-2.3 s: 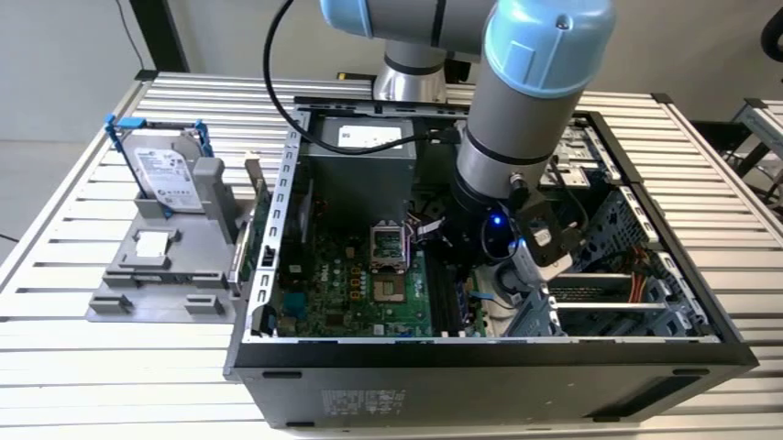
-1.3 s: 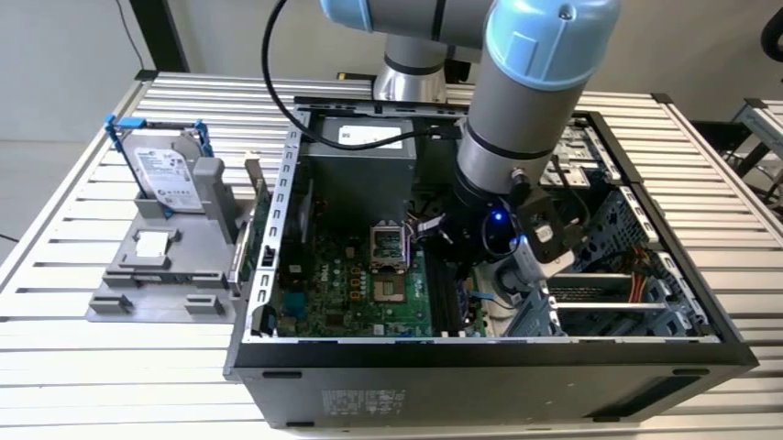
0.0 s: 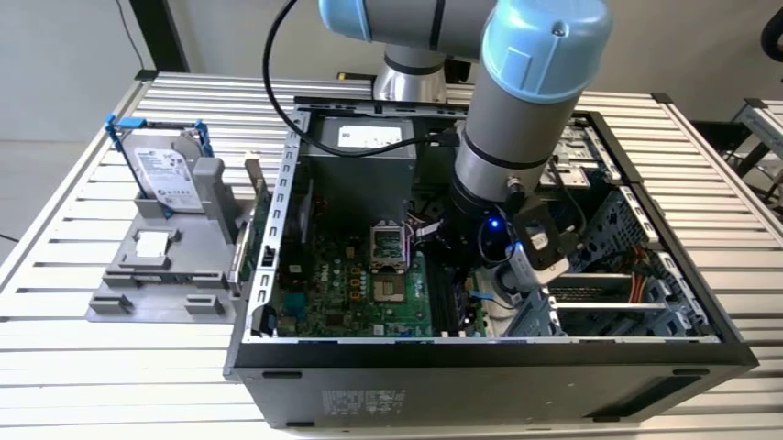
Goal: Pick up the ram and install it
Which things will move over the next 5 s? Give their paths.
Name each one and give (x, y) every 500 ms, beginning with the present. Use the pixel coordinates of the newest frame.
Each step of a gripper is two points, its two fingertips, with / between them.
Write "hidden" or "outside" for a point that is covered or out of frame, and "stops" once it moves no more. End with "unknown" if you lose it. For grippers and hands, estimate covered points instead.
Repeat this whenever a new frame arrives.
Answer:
gripper: (458, 278)/(458, 278) (458, 278)/(458, 278) (458, 278)/(458, 278) (457, 280)/(457, 280) (457, 280)/(457, 280) (458, 281)/(458, 281) (458, 281)/(458, 281) (457, 281)/(457, 281) (492, 276)/(426, 276) (494, 273)/(427, 272) (499, 262)/(429, 262)

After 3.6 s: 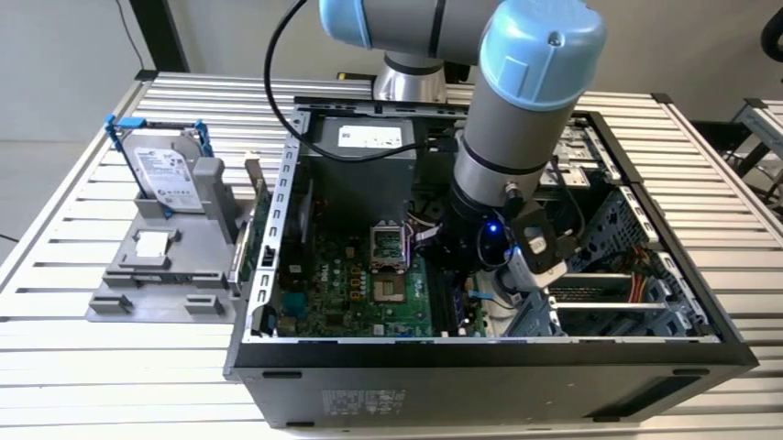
gripper: (457, 281)/(457, 281) (492, 276)/(426, 276) (495, 271)/(427, 270) (500, 260)/(430, 260) (502, 256)/(431, 255) (465, 262)/(465, 262) stops

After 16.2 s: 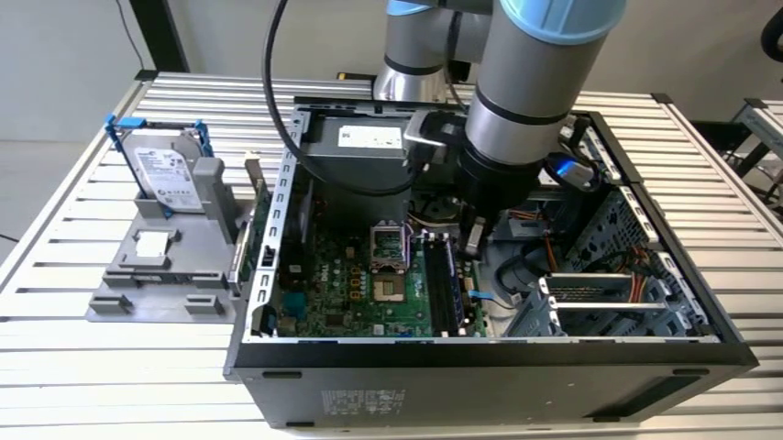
gripper: (465, 255)/(465, 255) (464, 256)/(464, 256) (463, 258)/(463, 258) (461, 261)/(461, 261) (460, 263)/(460, 263) (459, 263)/(459, 263) (459, 265)/(459, 265) (461, 270)/(461, 270) (460, 272)/(460, 272) stops

